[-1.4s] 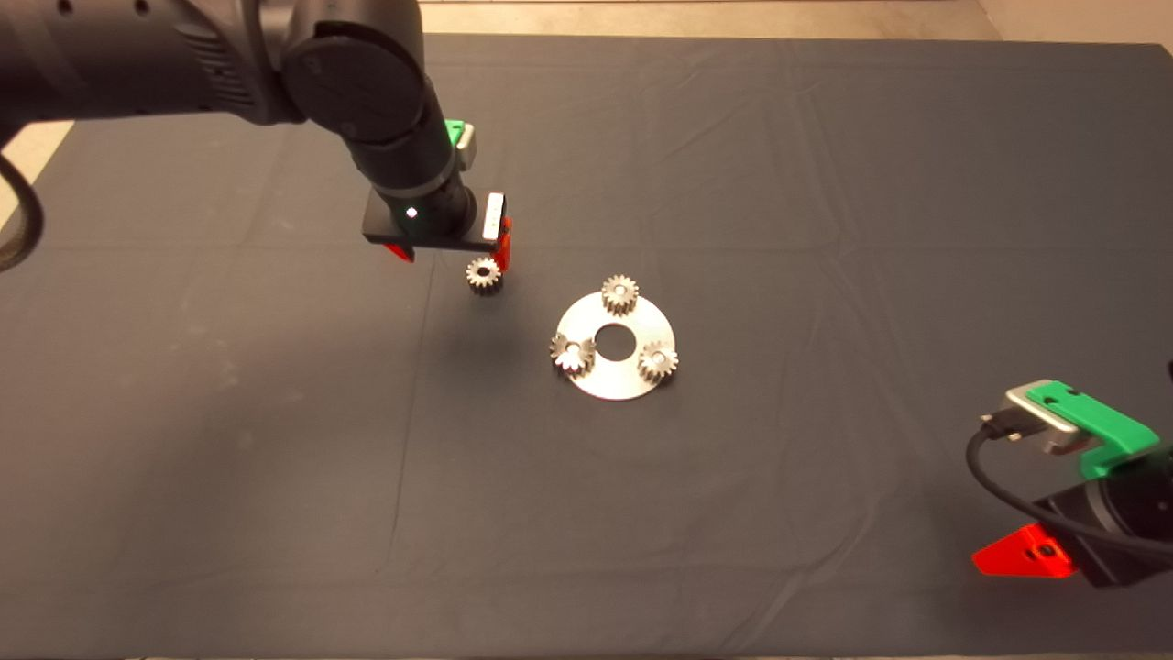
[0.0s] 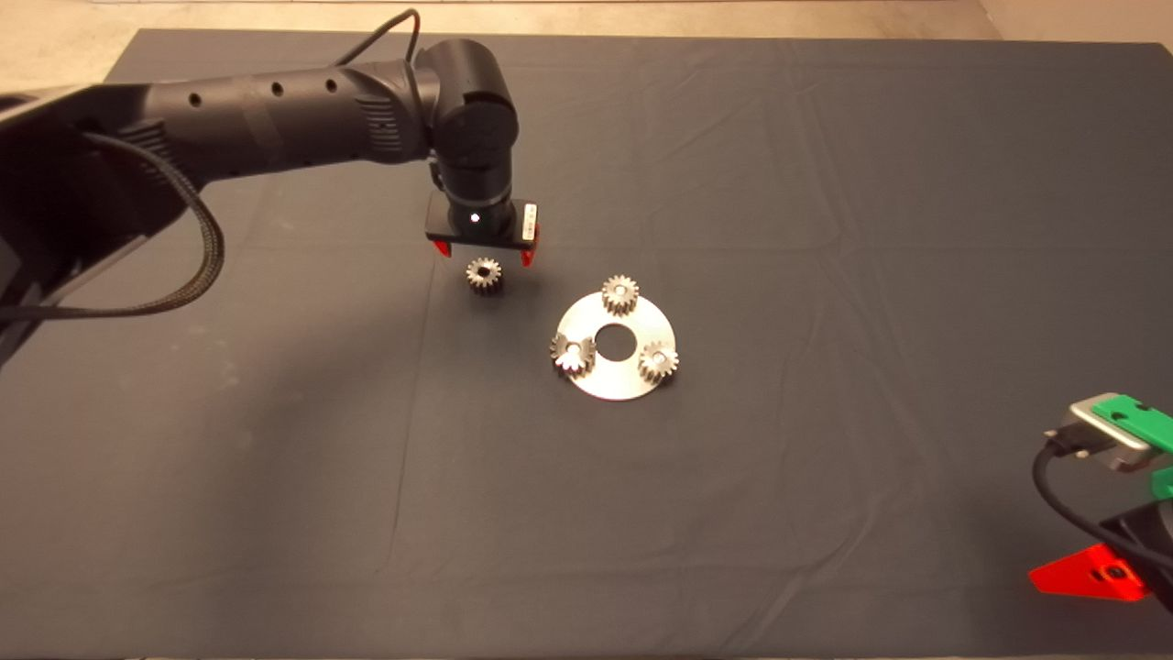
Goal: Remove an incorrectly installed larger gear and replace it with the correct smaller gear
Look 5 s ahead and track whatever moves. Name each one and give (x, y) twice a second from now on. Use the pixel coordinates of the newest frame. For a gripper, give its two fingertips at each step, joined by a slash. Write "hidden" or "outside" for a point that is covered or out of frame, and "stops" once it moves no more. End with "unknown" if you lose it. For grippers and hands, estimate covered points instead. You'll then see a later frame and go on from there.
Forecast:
left gripper: (447, 257)/(526, 266) (467, 281)/(549, 288) (486, 305)/(572, 310) (505, 332)/(592, 335) (519, 370)/(599, 370) (531, 351)/(617, 352) (533, 339)/(619, 340) (534, 334)/(617, 336) (537, 337)/(614, 339) (536, 345)/(615, 347) (541, 365)/(617, 363)
right gripper: (1028, 577)/(1041, 559) (1029, 572)/(1042, 555) (1030, 566)/(1044, 550) (1030, 559)/(1045, 545) (1028, 550)/(1045, 537) stops

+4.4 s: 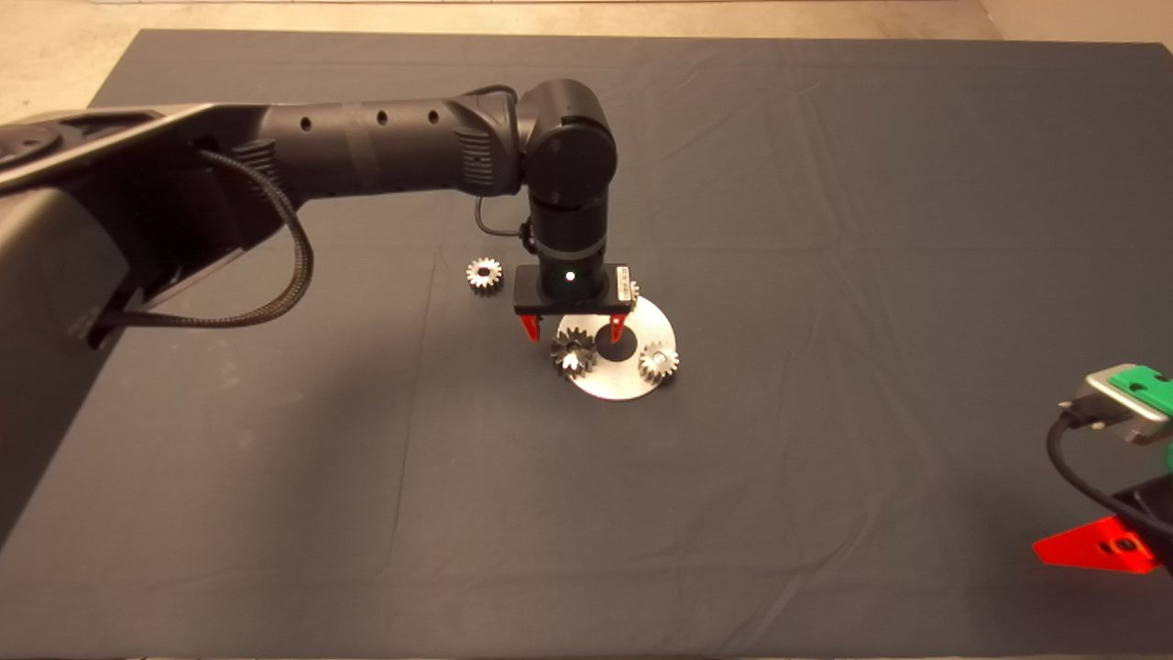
larger steel gear: (574, 354) (574, 354) (574, 354) (574, 354) (574, 354) (574, 354) (572, 347) (569, 337) (535, 290) (438, 306) (371, 337)
left gripper: (535, 341)/(614, 343) (540, 363)/(617, 362) (542, 365)/(614, 364) (543, 365)/(610, 365) (547, 362)/(601, 362) (548, 361)/(598, 361) (547, 354)/(596, 354) (545, 343)/(594, 344) (507, 296)/(562, 295) (409, 313)/(465, 310) (343, 344)/(401, 339)

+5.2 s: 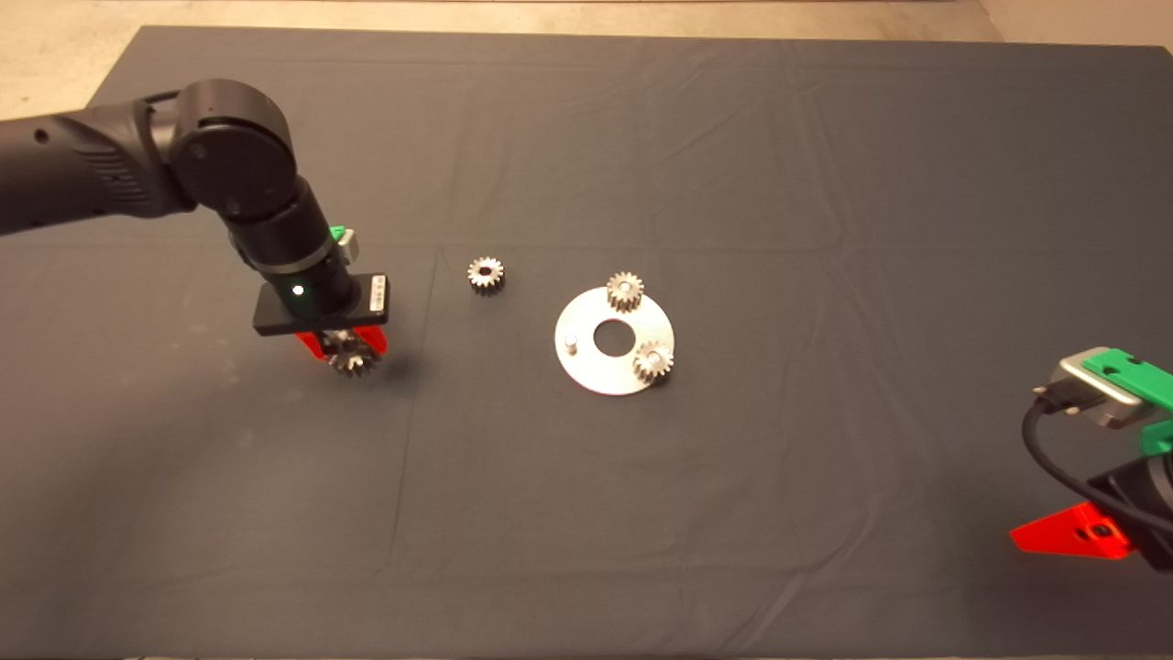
larger steel gear: (350, 352) (372, 364) (407, 361) stops
left gripper: (323, 359)/(381, 354) (345, 368)/(404, 366) (367, 370)/(432, 370) (402, 349)/(471, 349) (434, 323)/(499, 326) (451, 311)/(514, 315) (460, 302)/(522, 306) (460, 295)/(522, 299) (462, 287)/(523, 291) (465, 278)/(524, 285) (463, 274)/(519, 281)
right gripper: (1010, 537)/(1028, 524) (1010, 539)/(1028, 526) (1005, 539)/(1024, 526) (1001, 537)/(1019, 524) (999, 537)/(1017, 524) (994, 537)/(1013, 524) (988, 537)/(1009, 524) (982, 536)/(1003, 523) stops

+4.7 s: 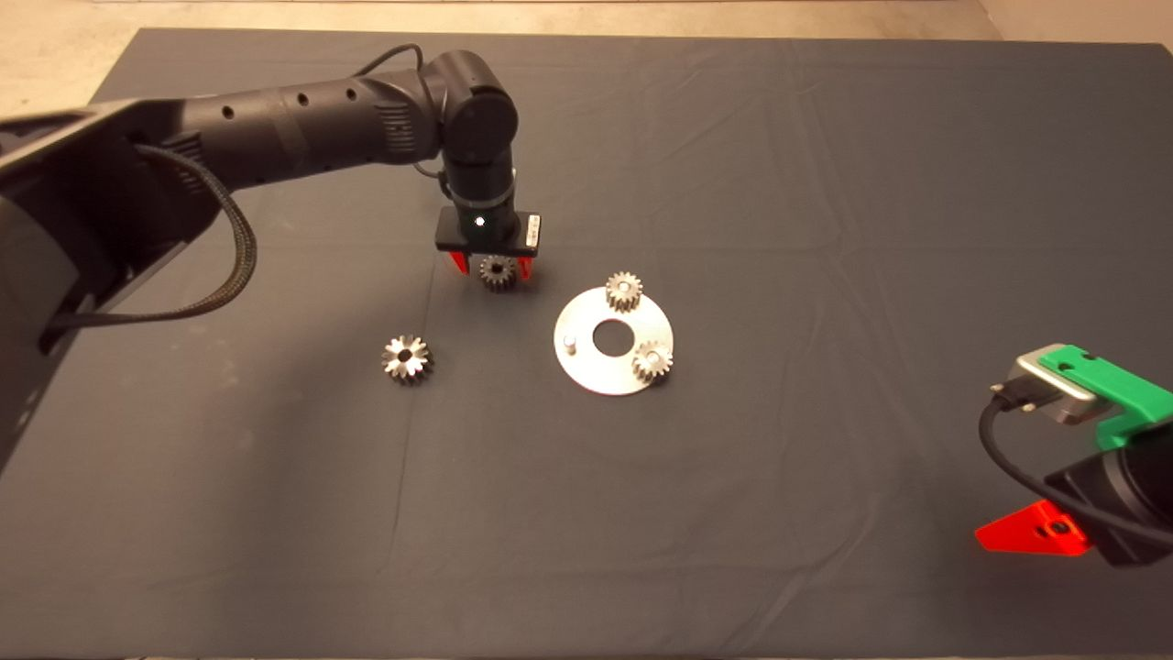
small steel gear: (499, 271) (497, 271) (495, 271) (494, 273) (492, 274) (492, 276) (501, 264) (518, 240) (540, 262) (556, 272) (561, 279)
left gripper: (466, 275)/(524, 282) (462, 273)/(517, 280) (471, 273)/(515, 280) (471, 274)/(514, 281) (471, 276)/(512, 282) (472, 278)/(512, 283) (481, 264)/(524, 271) (496, 242)/(541, 249) (514, 263)/(565, 268) (530, 271)/(582, 275) (536, 278)/(589, 283)
right gripper: (975, 535)/(997, 523) (973, 535)/(995, 523) (973, 535)/(995, 523) (973, 536)/(995, 523) (972, 537)/(994, 524) (970, 535)/(993, 522) (947, 498)/(982, 484) (888, 389)/(948, 368) (877, 349)/(967, 335) (869, 328)/(961, 315) (860, 318)/(951, 305)

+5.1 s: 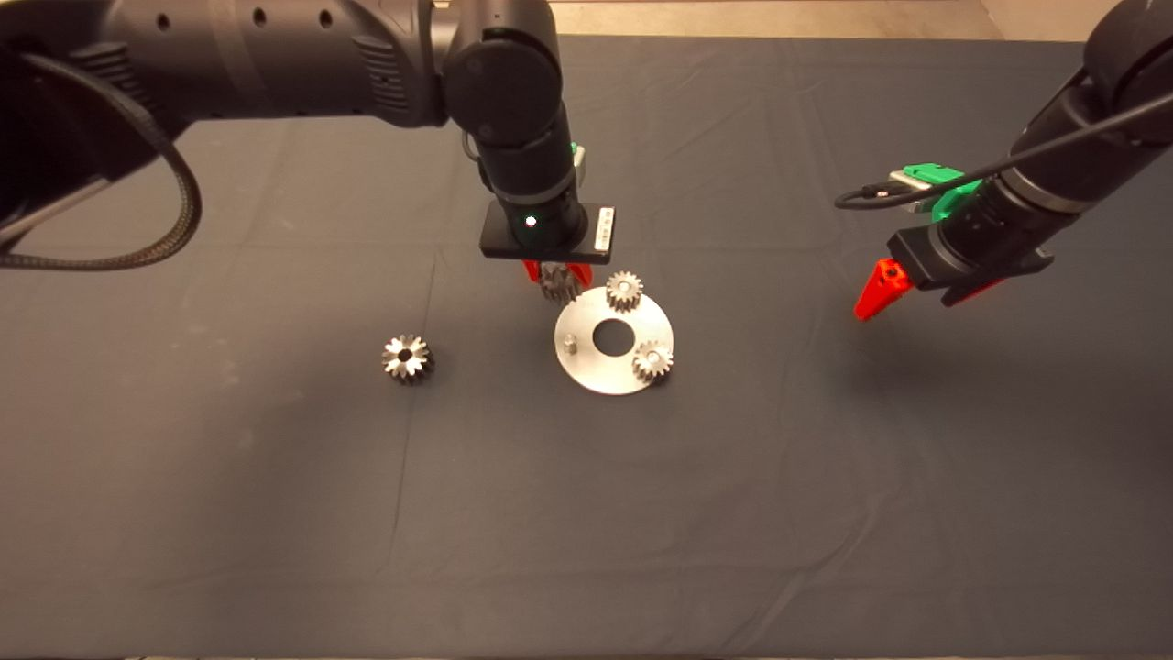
small steel gear: (561, 280) (546, 311) (546, 323) (554, 322) (558, 323) (560, 341) (568, 341) (570, 331) stops
left gripper: (535, 280)/(588, 286) (522, 310)/(572, 316) (524, 321)/(570, 330) (530, 321)/(578, 330) (534, 324)/(581, 332) (538, 344)/(584, 350) (544, 344)/(590, 351) (546, 331)/(592, 340) stops
right gripper: (858, 317)/(948, 304) (847, 317)/(936, 302) (843, 313)/(933, 301) (843, 308)/(933, 295) (844, 296)/(934, 284) (851, 275)/(941, 266) (847, 273)/(937, 262) (832, 276)/(920, 262) (824, 274)/(913, 261) (814, 274)/(903, 260) (802, 275)/(890, 259)

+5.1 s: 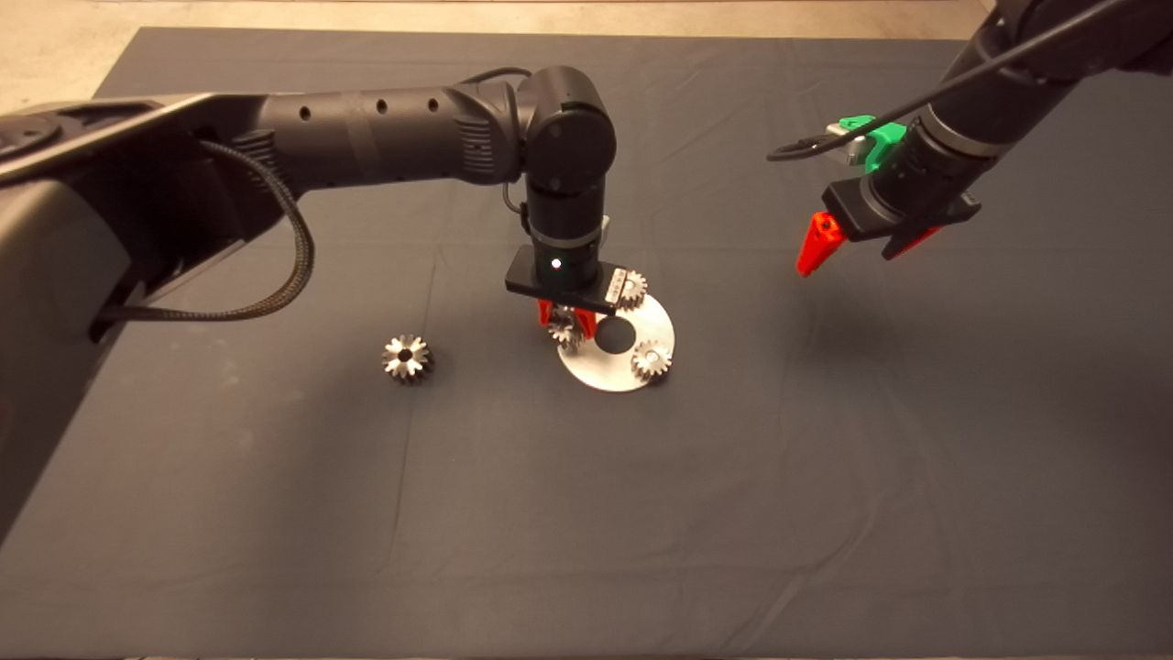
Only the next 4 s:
left gripper: (544, 325)/(590, 337) (544, 326)/(588, 339) (544, 326)/(588, 341) (544, 328)/(588, 341) (545, 332)/(589, 346) (545, 345)/(593, 358) (540, 341)/(594, 355) (524, 293)/(580, 308) (495, 205)/(566, 226)
right gripper: (799, 275)/(887, 259) (795, 275)/(883, 259) (795, 275)/(883, 259) (795, 279)/(883, 262) (793, 290)/(879, 271) (786, 301)/(872, 283) (786, 303)/(870, 285) (781, 306)/(865, 287) (786, 301)/(871, 275)

